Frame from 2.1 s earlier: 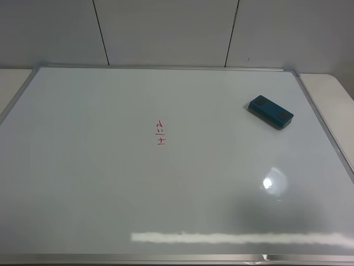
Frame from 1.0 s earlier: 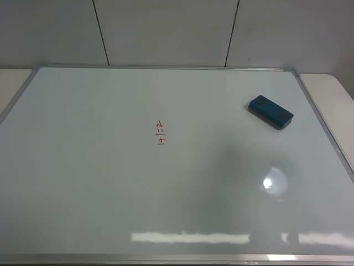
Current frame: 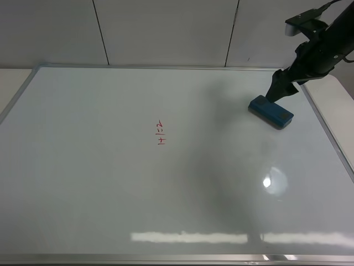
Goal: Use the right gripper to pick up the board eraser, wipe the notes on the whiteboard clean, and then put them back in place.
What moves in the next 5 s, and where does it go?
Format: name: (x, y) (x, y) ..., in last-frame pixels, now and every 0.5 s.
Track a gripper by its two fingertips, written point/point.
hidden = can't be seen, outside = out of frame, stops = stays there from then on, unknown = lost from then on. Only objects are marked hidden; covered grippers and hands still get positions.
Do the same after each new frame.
blue board eraser: (270, 112) (270, 112) (270, 112) (270, 112) (269, 112) (266, 113) (264, 114) (265, 109) (257, 102) (222, 107) (175, 104)
black robot gripper: (271, 102)/(267, 96) (266, 111)/(265, 105) (262, 118)/(269, 106) (258, 121)/(272, 105) (260, 119)/(272, 106) (260, 117)/(270, 108) (258, 117)/(268, 108) (259, 112)/(269, 103) (251, 105)/(262, 97) (215, 109)/(229, 102) (168, 107)/(183, 100)

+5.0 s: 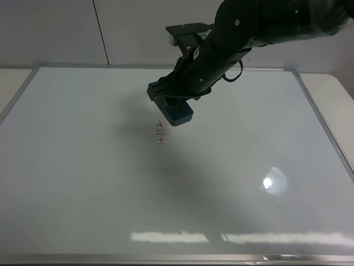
blue board eraser: (171, 104) (148, 120) (142, 143) (147, 146) (147, 147) (152, 144) (169, 135) (182, 129) (164, 139) (152, 144) (153, 141)
black robot gripper: (164, 107)/(179, 100) (139, 124)/(155, 115) (131, 148)/(148, 137) (136, 152)/(153, 140) (136, 152)/(153, 141) (141, 150)/(158, 139) (159, 140)/(176, 130) (172, 132)/(189, 124) (154, 144)/(171, 134) (141, 151)/(158, 139) (142, 146)/(160, 136)

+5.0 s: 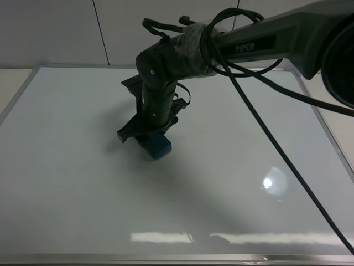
blue board eraser: (153, 141) (175, 126) (167, 130) (148, 142) (148, 143) (154, 142) (180, 122) (225, 114) (287, 138) (317, 156) (320, 166)
black robot gripper: (142, 146)/(160, 136) (164, 129)/(183, 121) (156, 135)/(174, 126) (137, 149)/(155, 137) (137, 149)/(155, 138) (143, 148)/(161, 137) (171, 128)/(189, 118) (215, 119)/(234, 110) (277, 141)/(296, 135) (306, 158)/(326, 153) (309, 170)/(330, 164)

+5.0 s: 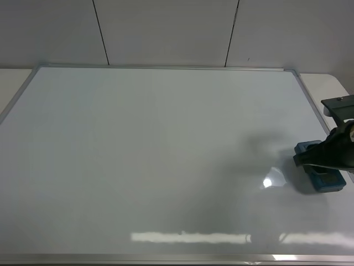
black robot gripper: (309, 170)/(330, 164) (308, 170)/(331, 163) (307, 170)/(334, 163) (295, 171)/(341, 163) (293, 166)/(339, 158) (322, 126)/(351, 121) outside outside outside outside outside

